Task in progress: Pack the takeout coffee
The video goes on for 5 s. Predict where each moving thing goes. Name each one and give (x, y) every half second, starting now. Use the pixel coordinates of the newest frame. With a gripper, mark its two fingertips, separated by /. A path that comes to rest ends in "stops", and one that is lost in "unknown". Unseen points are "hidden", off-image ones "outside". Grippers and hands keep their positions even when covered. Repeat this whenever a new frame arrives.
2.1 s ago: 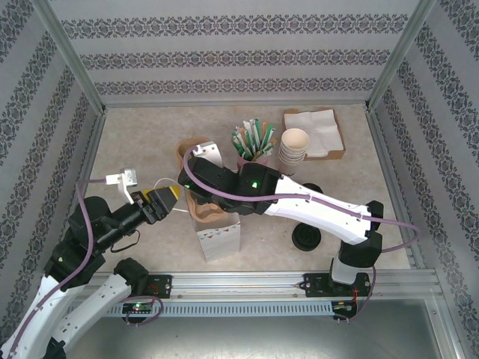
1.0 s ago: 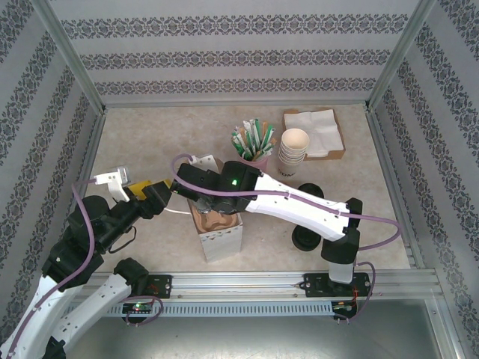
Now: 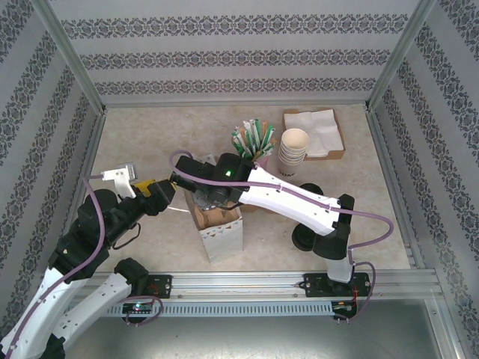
white paper bag: (213, 208) (216, 210) (221, 215) (223, 217) (222, 215) (220, 212) (216, 211) stops
brown pulp cup carrier: (212, 204) (214, 207) (220, 214) (223, 217) (222, 217) (221, 216) (218, 216) stops
robot's left gripper: (157, 181)/(174, 180) (163, 181)/(171, 180) (167, 182)/(173, 182) (169, 181)/(182, 182) (173, 182)/(182, 183) stops
robot's right gripper: (207, 197)/(214, 194) (208, 199)/(215, 197) (216, 204)/(223, 201) (217, 212)/(224, 209) (214, 214)/(221, 211) (213, 216)/(219, 213) (213, 219)/(220, 216) (211, 223)/(218, 220) (214, 224)/(220, 221) (214, 227)/(222, 223) (207, 222)/(221, 216)

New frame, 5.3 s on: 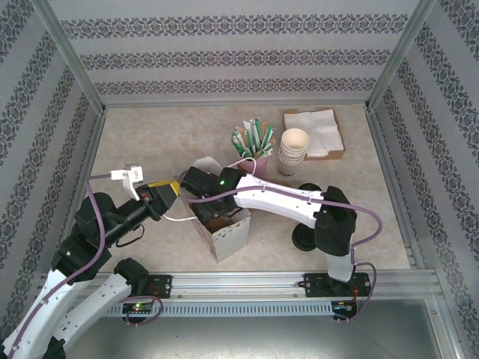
robot's left gripper: (175, 183)/(180, 184) (174, 179)/(179, 180) (175, 179)/(181, 179) (173, 179)/(181, 179) (172, 180)/(183, 180) (170, 178)/(182, 179) (169, 178)/(182, 179) (168, 178)/(182, 179) (166, 177)/(180, 178) (164, 177)/(179, 177) (155, 172)/(171, 172)
robot's right gripper: (203, 214)/(219, 208) (196, 192)/(213, 185) (208, 160)/(228, 153) (320, 172)/(342, 176) (305, 194)/(326, 196) (303, 190)/(324, 192) (299, 191)/(321, 192) (298, 190)/(320, 191) (299, 190)/(322, 191) (300, 195)/(323, 197) (302, 195)/(322, 197)

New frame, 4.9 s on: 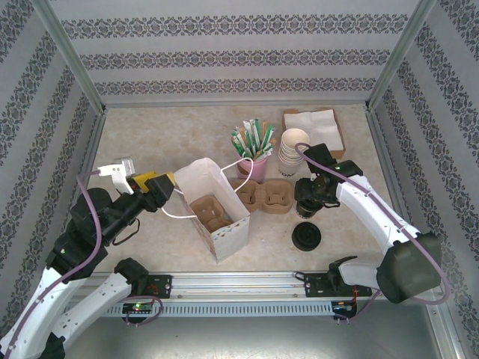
black lidded coffee cup: (309, 201) (308, 185) (299, 158) (296, 144) (267, 165) (238, 187) (214, 204) (214, 207) (217, 211) (220, 214) (220, 215)
robot's left gripper: (158, 173)/(174, 174) (143, 171)/(163, 169) (136, 163)/(158, 159) (143, 157)/(164, 153) (144, 164)/(164, 160) (146, 171)/(165, 167) (153, 176)/(170, 174) (155, 178)/(171, 176) stops
robot's right gripper: (302, 195)/(321, 197) (302, 180)/(322, 181) (294, 161)/(317, 156) (291, 151)/(315, 143) (221, 171)/(241, 156) (205, 189)/(224, 174) (205, 200)/(222, 186) (203, 204)/(220, 190) (205, 209)/(222, 196) (209, 207)/(226, 196) (209, 212)/(226, 201)

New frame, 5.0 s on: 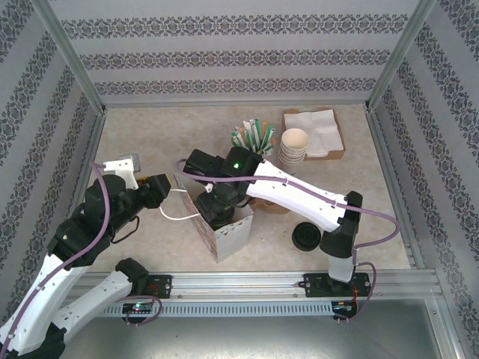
black lidded coffee cup: (220, 215) (220, 216) (221, 219) (221, 220) (221, 221) (221, 222) (221, 225) (219, 222) stops
robot's right gripper: (209, 212)/(226, 201) (209, 215)/(227, 204) (211, 219)/(228, 208) (210, 221)/(227, 211) (210, 224)/(227, 214) (211, 226)/(228, 217) (210, 227)/(227, 218) (208, 223)/(225, 213) (208, 222)/(225, 213) (207, 224)/(224, 214) (207, 226)/(223, 217)

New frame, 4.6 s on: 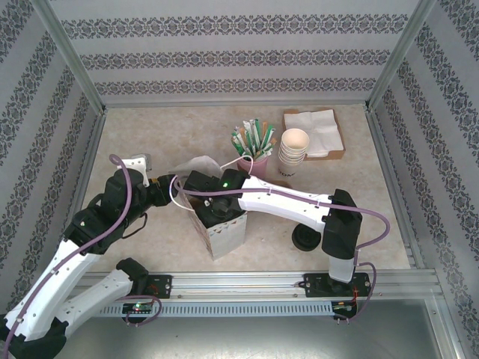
robot's right gripper: (207, 224)/(224, 215) (207, 227)/(224, 217) (208, 230)/(224, 220) (204, 227)/(227, 214) (198, 210)/(223, 197) (205, 176)/(231, 163) (285, 121)/(303, 121) (270, 117)/(278, 116) (258, 116)/(263, 113) (253, 121)/(258, 118) (254, 119)/(260, 116)

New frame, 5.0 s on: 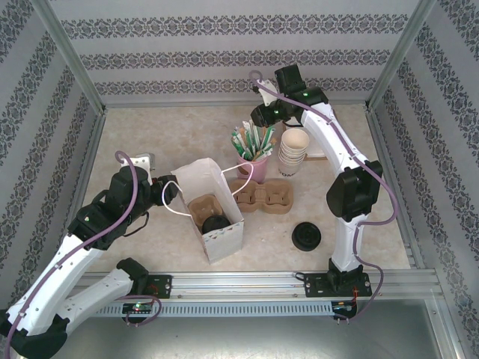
green wrapped straw: (258, 143) (258, 143) (258, 143) (258, 143) (258, 143) (259, 143) (260, 142) (261, 131) (261, 126) (256, 122) (238, 117)
robot's right gripper: (254, 119)/(260, 116) (257, 118)/(263, 116) (252, 121)/(258, 118) (249, 120)/(255, 117) (251, 118)/(256, 116) (255, 118)/(258, 118) (258, 115)/(258, 115) (266, 100)/(266, 100) (271, 89)/(272, 89) (261, 87)/(261, 87) (241, 93)/(241, 93)

